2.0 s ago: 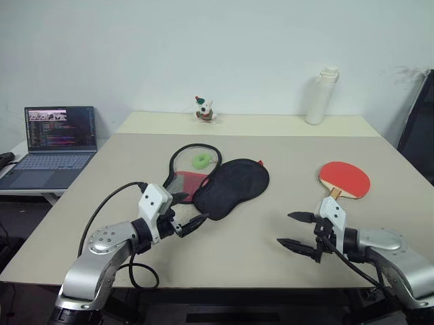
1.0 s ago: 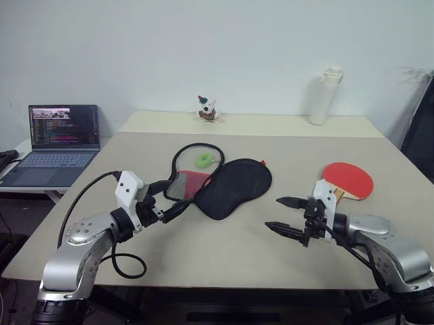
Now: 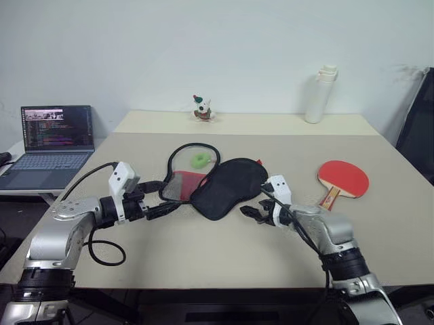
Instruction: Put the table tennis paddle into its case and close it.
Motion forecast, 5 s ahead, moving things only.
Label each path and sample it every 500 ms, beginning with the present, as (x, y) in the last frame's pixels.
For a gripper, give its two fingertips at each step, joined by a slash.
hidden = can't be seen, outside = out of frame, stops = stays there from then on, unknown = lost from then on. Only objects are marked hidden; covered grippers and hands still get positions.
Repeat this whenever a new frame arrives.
red table tennis paddle: (342, 182) (339, 181) (337, 180) (335, 179) (334, 178) (334, 178) (334, 178) (332, 177) (332, 177) (324, 173) (323, 171)
red and black paddle case: (214, 181) (213, 181) (211, 181) (226, 185) (242, 186) (245, 182) stops
green ring zipper charm: (200, 160) (198, 160) (196, 160) (202, 163) (213, 167) stops
left gripper: (182, 202)/(167, 183) (185, 204)/(171, 185) (188, 206)/(174, 186) (202, 210)/(190, 188) (217, 214)/(206, 190) (221, 215)/(209, 191) (224, 215)/(212, 190) (227, 212)/(217, 187) (227, 213)/(217, 188) (225, 215)/(216, 190) (221, 213)/(211, 189)
right gripper: (240, 209)/(258, 195) (235, 208)/(249, 196) (229, 207)/(240, 196) (250, 207)/(255, 202) (276, 203)/(279, 200) (289, 189)/(294, 184) (308, 168)/(321, 161) (321, 192)/(337, 185) (307, 192)/(328, 186) (317, 188)/(324, 185) (318, 187)/(324, 184)

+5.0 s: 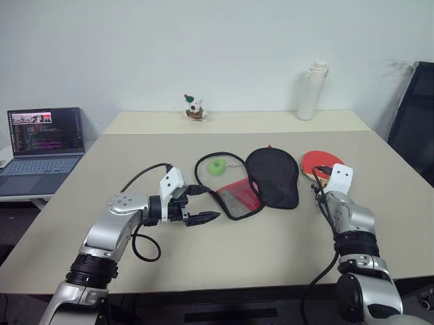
red table tennis paddle: (323, 171) (311, 146) (282, 161) (270, 165) (270, 166) (271, 167) (273, 168) (275, 168) (275, 168) (271, 168) (268, 168)
red and black paddle case: (247, 183) (242, 182) (244, 182) (244, 182) (244, 182) (245, 182) (247, 182) (253, 179) (265, 175) (271, 176) (268, 175)
left gripper: (221, 213)/(211, 189) (220, 213)/(211, 189) (221, 213)/(211, 188) (221, 214)/(212, 189) (218, 212)/(207, 189) (207, 205)/(198, 189) (201, 195)/(198, 191) (218, 183)/(215, 181) (255, 159)/(252, 155) (269, 153)/(266, 150) (236, 169)/(234, 166)
right gripper: (318, 187)/(324, 184) (309, 170)/(315, 167) (284, 181)/(291, 178) (273, 184)/(280, 181) (265, 185)/(279, 178) (257, 184)/(276, 172) (259, 184)/(280, 168) (269, 186)/(291, 170) (291, 193)/(315, 178) (301, 188)/(325, 177) (289, 178)/(306, 171)

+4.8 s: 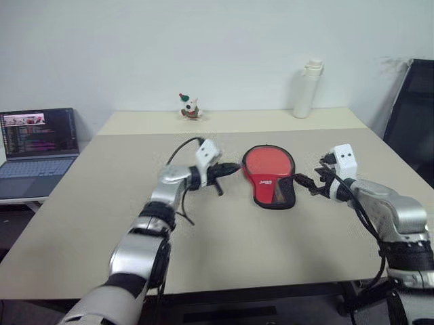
red table tennis paddle: (269, 168) (266, 168) (264, 168) (254, 182) (243, 200) (237, 213) (237, 218) (238, 218) (240, 218) stops
red and black paddle case: (269, 175) (267, 175) (264, 175) (255, 191) (245, 211) (239, 225) (239, 232) (239, 232) (242, 232) stops
green ring zipper charm: hidden hidden (211, 167) (208, 172) (206, 178) (205, 183) (205, 186) (206, 185) (209, 185) stops
left gripper: (241, 167)/(239, 165) (230, 171)/(228, 169) (218, 175)/(217, 173) (217, 186)/(216, 183) (217, 198)/(216, 195) (217, 206)/(216, 203) (218, 207)/(217, 205) (218, 207)/(216, 204) (212, 196)/(206, 191) (207, 186)/(197, 177) (210, 182)/(199, 174)
right gripper: (293, 176)/(314, 169) (282, 181)/(294, 174) (271, 186)/(275, 179) (262, 201)/(264, 197) (252, 221)/(253, 217) (246, 236)/(247, 231) (246, 242)/(247, 238) (242, 241)/(246, 233) (232, 227)/(244, 215) (222, 212)/(241, 196) (221, 215)/(239, 200)

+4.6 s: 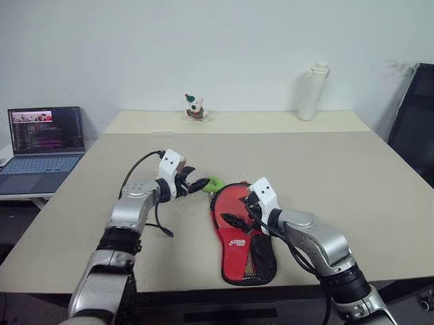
green ring zipper charm: (212, 184) (209, 184) (206, 183) (206, 177) (230, 160) hidden hidden (281, 188) (272, 191) stops
left gripper: (210, 179)/(195, 169) (210, 183)/(200, 175) (210, 186)/(204, 182) (210, 181)/(205, 178) (232, 165)/(228, 161) (260, 166)/(257, 163) (280, 176)/(276, 172) (295, 183)/(282, 179) (282, 182)/(268, 172) (253, 188)/(243, 175) (253, 210)/(245, 194)
right gripper: (220, 215)/(239, 198) (221, 215)/(239, 200) (222, 216)/(239, 202) (223, 219)/(240, 206) (220, 229)/(238, 215) (222, 237)/(239, 223) (222, 238)/(239, 224) (222, 238)/(239, 224) (226, 238)/(244, 222) (250, 233)/(264, 211) (253, 205)/(271, 189)

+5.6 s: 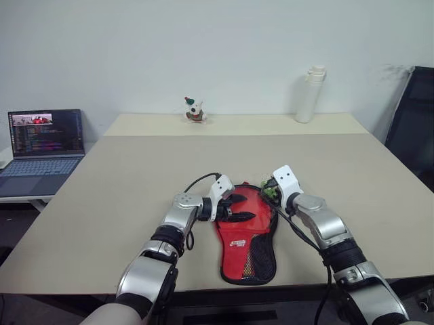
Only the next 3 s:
red table tennis paddle: (244, 219) (247, 219) (251, 220) (253, 221) (254, 222) (254, 222) (250, 221)
red and black paddle case: (246, 233) (249, 233) stops
green ring zipper charm: (270, 189) (280, 207) (292, 232) (298, 267) (292, 318) (289, 316) (288, 303)
left gripper: (256, 215)/(248, 198) (259, 216)/(250, 200) (263, 218)/(254, 201) (267, 219)/(258, 203) (269, 220)/(259, 204) (269, 220)/(259, 204) (264, 221)/(254, 204)
right gripper: (260, 192)/(269, 184) (274, 211)/(280, 205) (288, 237)/(293, 231) (295, 275)/(301, 267) (293, 324)/(298, 316) (293, 324)/(298, 314) (290, 233)/(297, 219)

